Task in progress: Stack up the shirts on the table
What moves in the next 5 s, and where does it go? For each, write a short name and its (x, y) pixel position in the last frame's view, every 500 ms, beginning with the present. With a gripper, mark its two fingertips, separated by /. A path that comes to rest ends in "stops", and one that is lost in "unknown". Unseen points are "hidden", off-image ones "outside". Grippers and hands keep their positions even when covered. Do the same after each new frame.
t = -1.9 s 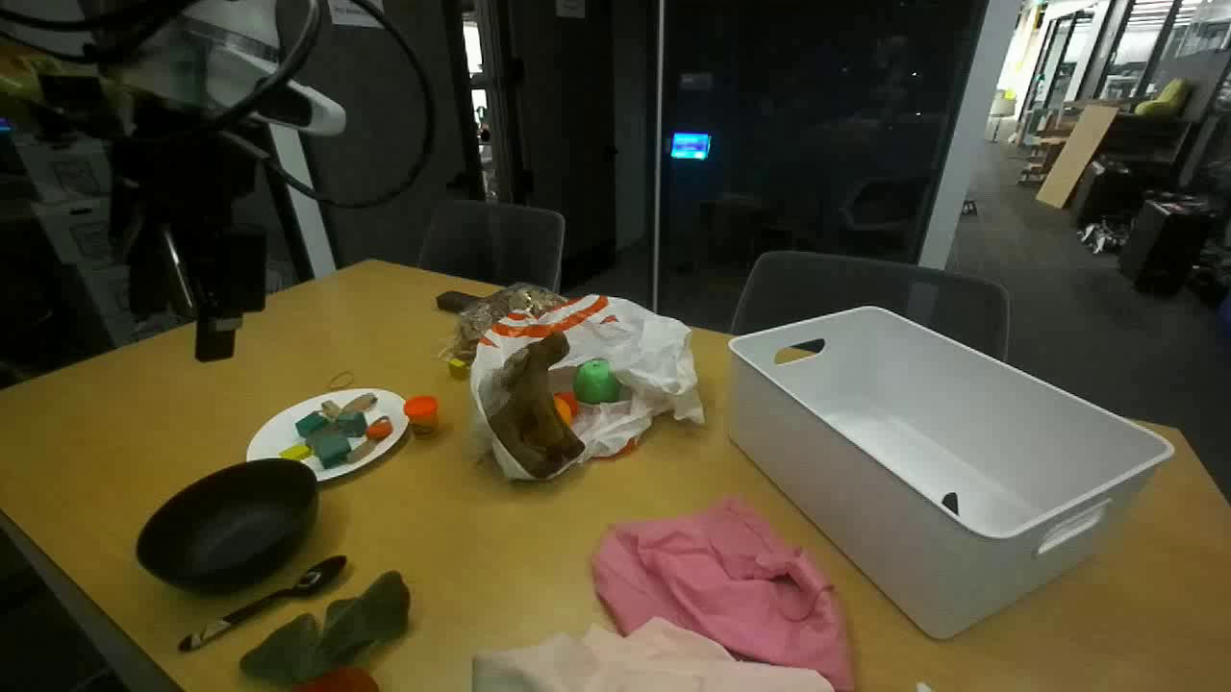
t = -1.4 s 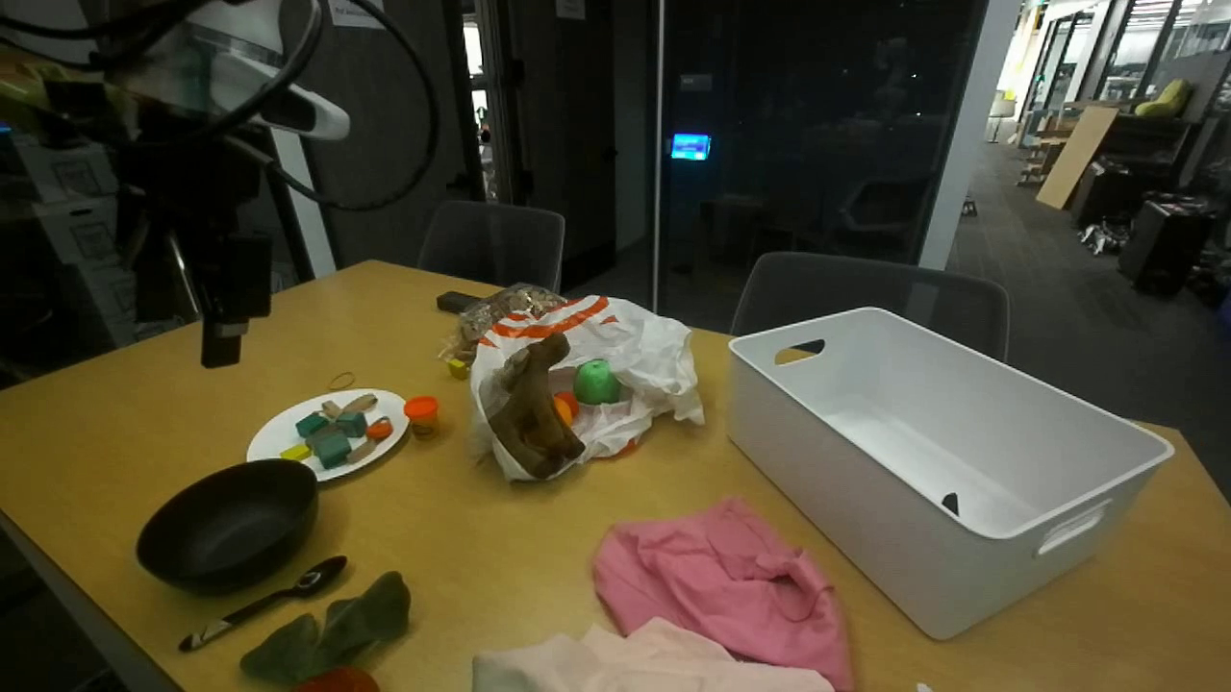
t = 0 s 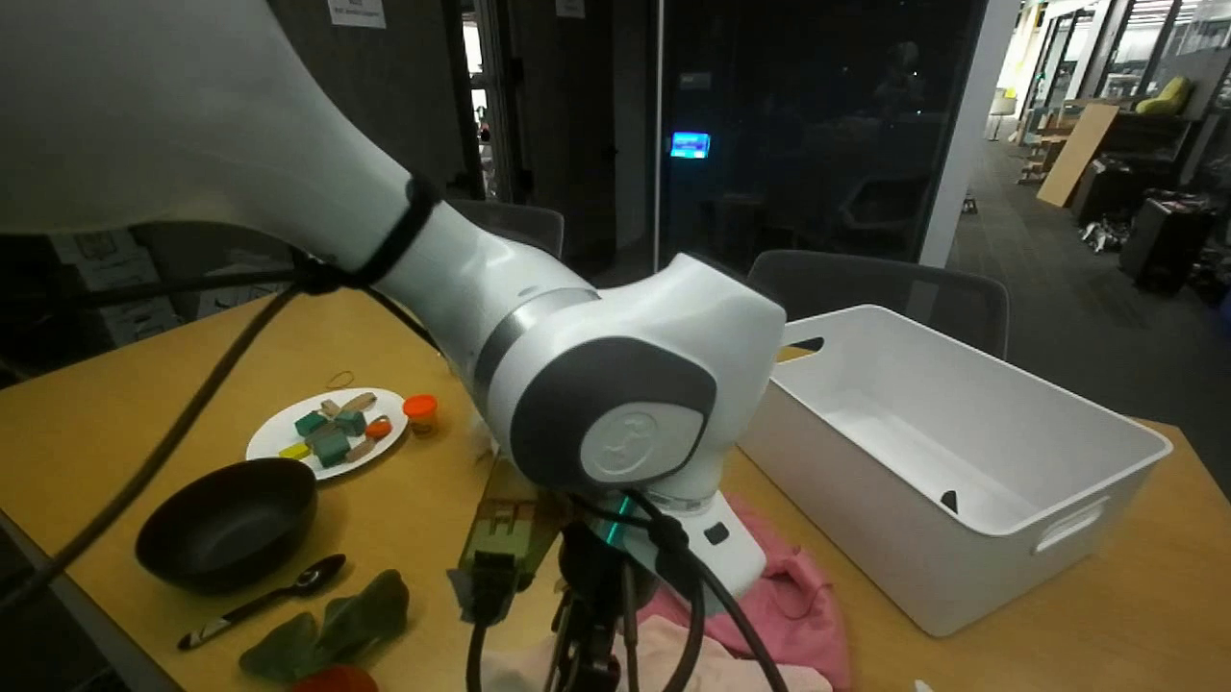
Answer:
pale peach shirt: (644, 682) (644, 682) (644, 682) (654, 671) (660, 586) (639, 575) (618, 563) (613, 562) stops
gripper: outside/(562, 639) outside/(555, 675) outside/(553, 690) (627, 668)/(627, 661) (671, 487)/(670, 483) (651, 448)/(650, 445) (588, 458)/(583, 448) (590, 467)/(581, 446) (647, 447)/(637, 402) (789, 491)/(791, 430) (844, 624)/(866, 555)

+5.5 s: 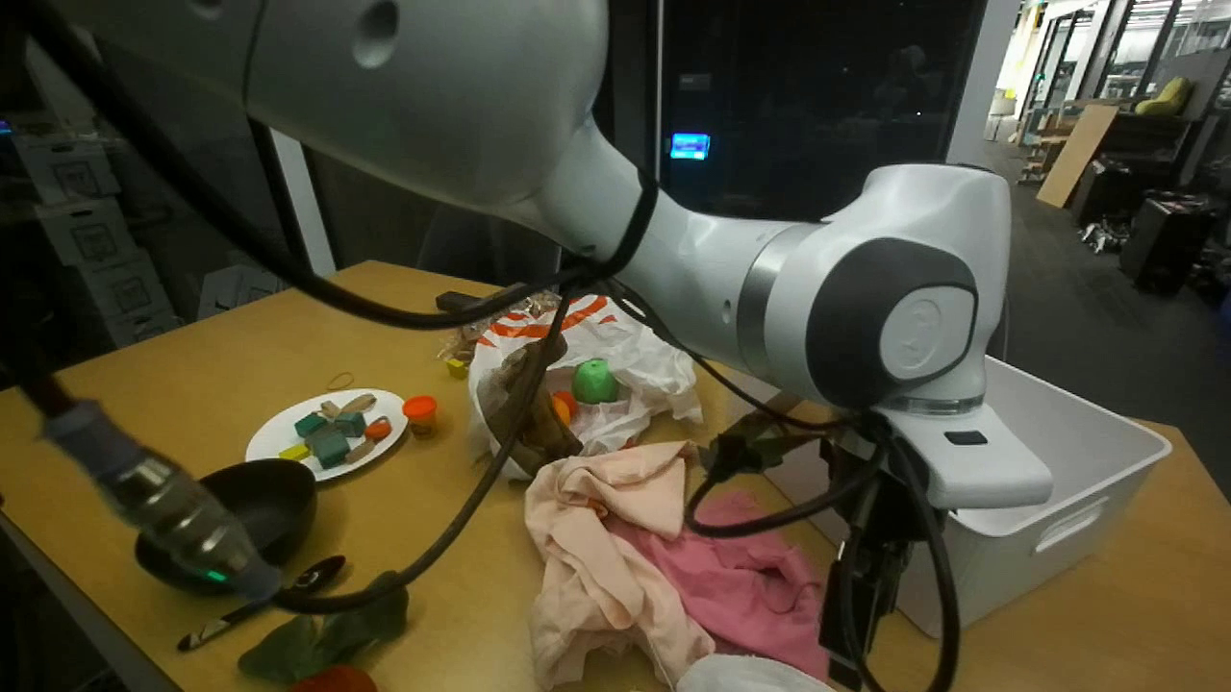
light grey shirt: (760, 688) (760, 688) (760, 689) (762, 689) (767, 686) (773, 683) (775, 618) (772, 575) (756, 580) stops
gripper: (852, 690)/(882, 618) (861, 684)/(888, 610) outside outside outside outside (847, 593)/(852, 585) (717, 503)/(718, 496) (668, 556)/(668, 545) (680, 564)/(676, 516) (681, 578)/(679, 513)

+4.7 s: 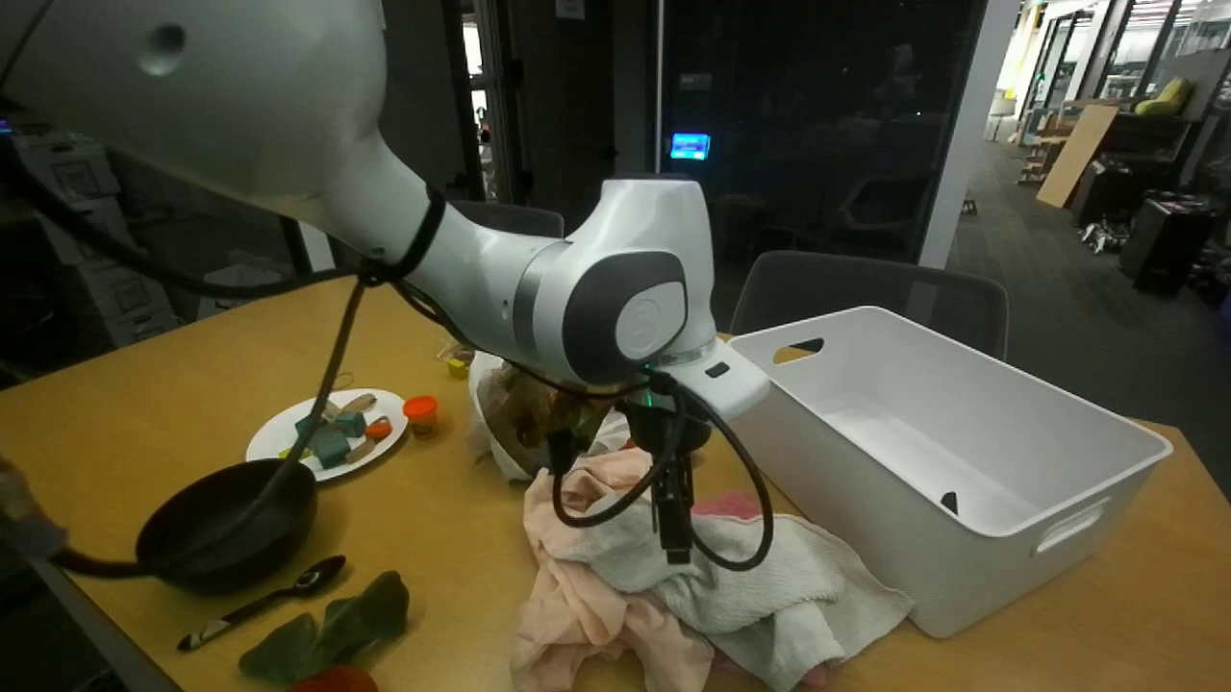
pink shirt: (721, 579) (722, 579) (731, 570) (731, 564) (709, 553) (682, 541) (635, 554) (594, 581) (582, 591) stops
pale peach shirt: (604, 581) (604, 581) (619, 576) (623, 567) (620, 563) (615, 560) (593, 574) (571, 585) stops
light grey shirt: (748, 582) (749, 582) (765, 569) (767, 561) (748, 538) (724, 512) (651, 512) (581, 541) (551, 561) stops
gripper: (681, 563)/(677, 508) (702, 581)/(698, 516) (731, 597)/(726, 544) (735, 568)/(734, 553) (740, 535)/(740, 535) (710, 499)/(710, 499) (636, 491)/(636, 491) (554, 537)/(554, 537) (505, 588)/(505, 588) (546, 592)/(512, 568) (586, 557)/(533, 516)

